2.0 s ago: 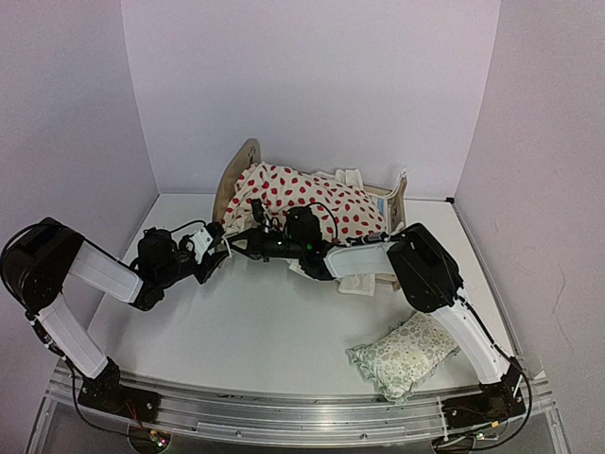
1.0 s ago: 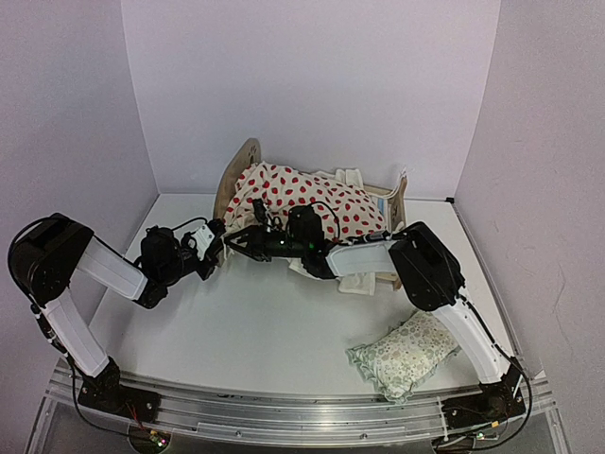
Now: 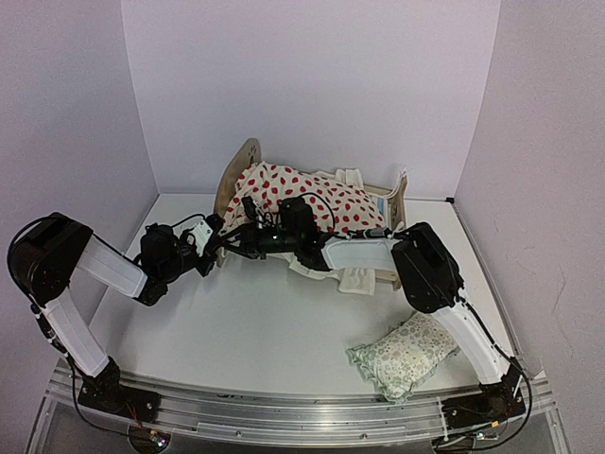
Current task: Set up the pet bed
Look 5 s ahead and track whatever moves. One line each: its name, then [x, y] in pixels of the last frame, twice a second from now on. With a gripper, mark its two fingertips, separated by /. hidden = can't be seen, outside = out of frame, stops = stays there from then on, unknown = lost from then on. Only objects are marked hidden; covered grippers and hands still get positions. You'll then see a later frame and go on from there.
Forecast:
strawberry-print ruffled cushion with ties: [306, 214] [306, 215] [306, 216] [306, 218] [303, 223] [296, 226] [296, 226] [298, 226] [304, 229] stops
robot's left gripper: [225, 238]/[225, 238] [224, 241]/[224, 241] [218, 239]/[218, 239] [207, 242]/[207, 242] [200, 249]/[200, 249] [214, 258]/[214, 258] [214, 264]/[215, 265] [223, 283]/[224, 284] [240, 277]/[240, 277] [250, 262]/[250, 262] [246, 277]/[247, 278]
robot's right gripper: [219, 244]/[223, 247] [223, 250]/[223, 250] [241, 270]/[241, 270] [252, 277]/[252, 277] [254, 280]/[254, 280] [228, 270]/[228, 270] [229, 271]/[230, 271] [228, 273]/[231, 273] [240, 292]/[250, 292] [254, 311]/[266, 307] [238, 303]/[249, 292]

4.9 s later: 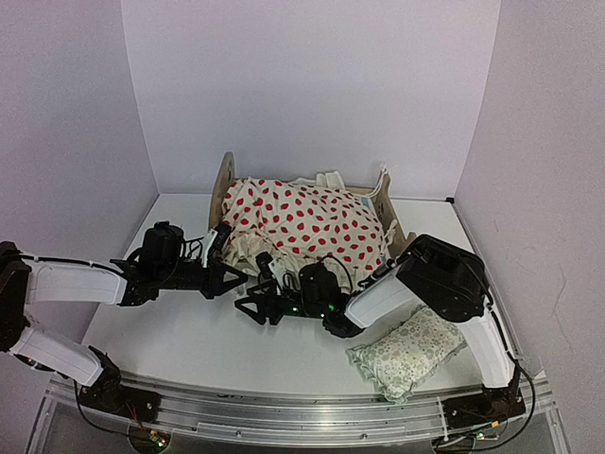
robot's left gripper: [246, 277]/[247, 278] [246, 278]/[247, 278] [245, 279]/[246, 279] [244, 281]/[245, 281] [245, 280]/[246, 281] [246, 280]/[247, 280] [230, 273]/[248, 279] [200, 298]/[216, 296] [219, 306]/[234, 306] [196, 284]/[211, 283] [192, 287]/[207, 287]
robot's right gripper: [238, 303]/[249, 292] [229, 295]/[241, 284] [228, 295]/[239, 284] [237, 310]/[250, 295] [220, 288]/[237, 274] [232, 297]/[250, 283] [241, 303]/[260, 290] [259, 311]/[276, 299] [262, 321]/[278, 312] [226, 319]/[241, 313] [227, 319]/[235, 316]

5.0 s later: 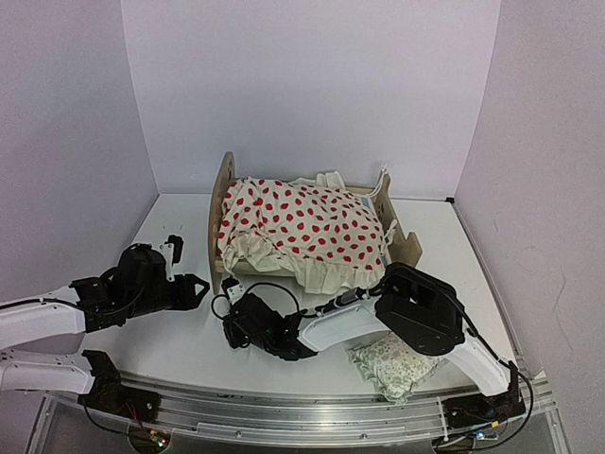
robot's left gripper: [192, 287]/[207, 287] [197, 289]/[211, 288] [205, 286]/[218, 286] [205, 280]/[217, 279] [198, 277]/[209, 275] [203, 278]/[213, 277] [202, 275]/[212, 274] [203, 272]/[209, 271] [209, 268]/[215, 269] [211, 267]/[218, 267] [213, 267]/[221, 269]
robot's right gripper: [227, 319]/[235, 316] [240, 317]/[240, 317] [253, 308]/[253, 308] [245, 287]/[245, 287] [236, 278]/[237, 278] [251, 274]/[251, 274] [235, 263]/[235, 263] [227, 260]/[227, 260] [223, 257]/[223, 257] [221, 257]/[222, 257] [218, 263]/[218, 263]

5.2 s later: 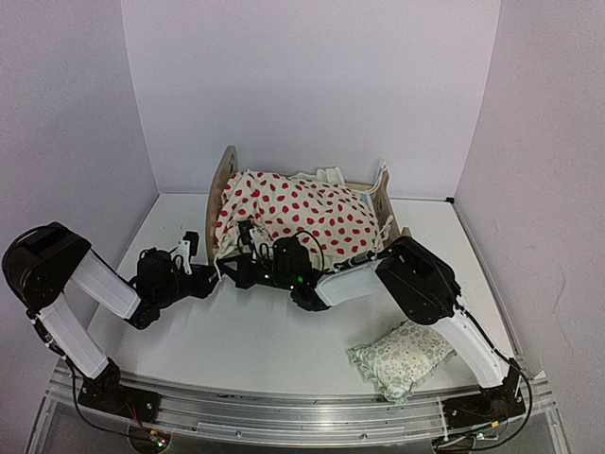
robot's right gripper: [219, 265]/[219, 265] [221, 267]/[221, 267] [222, 271]/[223, 271] [225, 269]/[229, 267] [236, 295]/[249, 290] [224, 306]/[240, 299] [236, 301]/[236, 301] [239, 296]/[239, 295] [233, 281]/[234, 281] [230, 278]/[230, 278] [233, 272]/[233, 272]

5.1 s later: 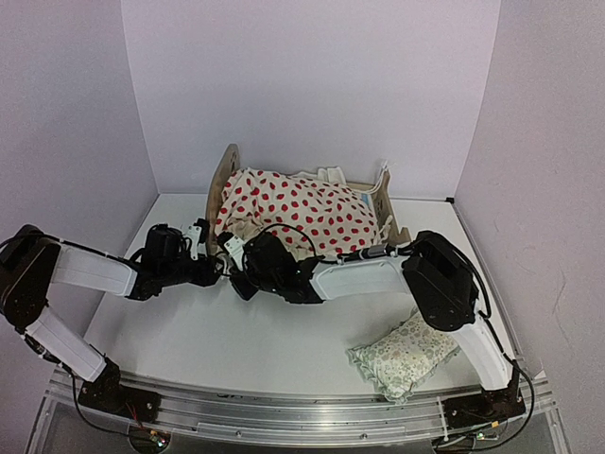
robot's left gripper: [211, 262]/[225, 265] [207, 261]/[224, 266] [213, 260]/[228, 267] [218, 260]/[233, 268] [223, 258]/[233, 264] [228, 250]/[233, 253] [233, 249]/[233, 249] [231, 252]/[231, 252] [231, 251]/[232, 252] [225, 256]/[235, 261] [199, 248]/[213, 250]
robot's right gripper: [234, 270]/[234, 270] [232, 264]/[233, 264] [233, 263]/[233, 263] [234, 259]/[234, 259] [232, 256]/[233, 256] [233, 256]/[233, 255] [232, 256]/[232, 256] [229, 255]/[237, 250] [234, 249]/[237, 246] [251, 258]/[261, 253] [250, 268]/[262, 264]

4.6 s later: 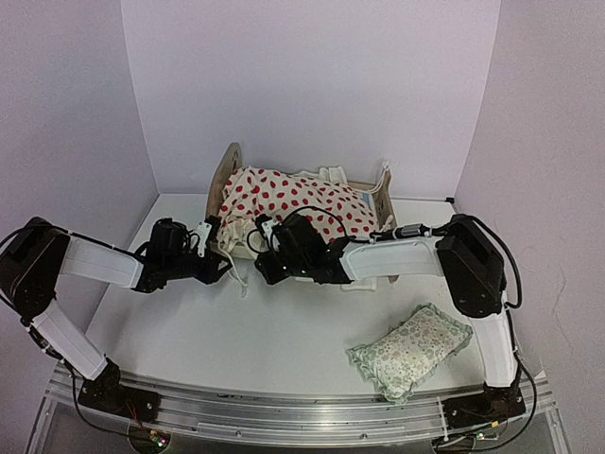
robot's left gripper: [221, 258]/[231, 263] [193, 253]/[207, 255] [174, 257]/[192, 256] [180, 262]/[197, 261] [181, 262]/[197, 261] [183, 264]/[199, 263] [188, 270]/[203, 269] [189, 272]/[204, 272] [191, 273]/[206, 273] [205, 285]/[220, 287] [230, 291]/[247, 295]
robot's right gripper: [258, 265]/[269, 260] [247, 273]/[259, 269] [236, 299]/[252, 293] [243, 291]/[261, 284] [242, 283]/[257, 278] [247, 276]/[253, 273] [245, 275]/[254, 272] [246, 279]/[258, 276] [251, 278]/[251, 278] [251, 274]/[251, 274] [254, 266]/[254, 265]

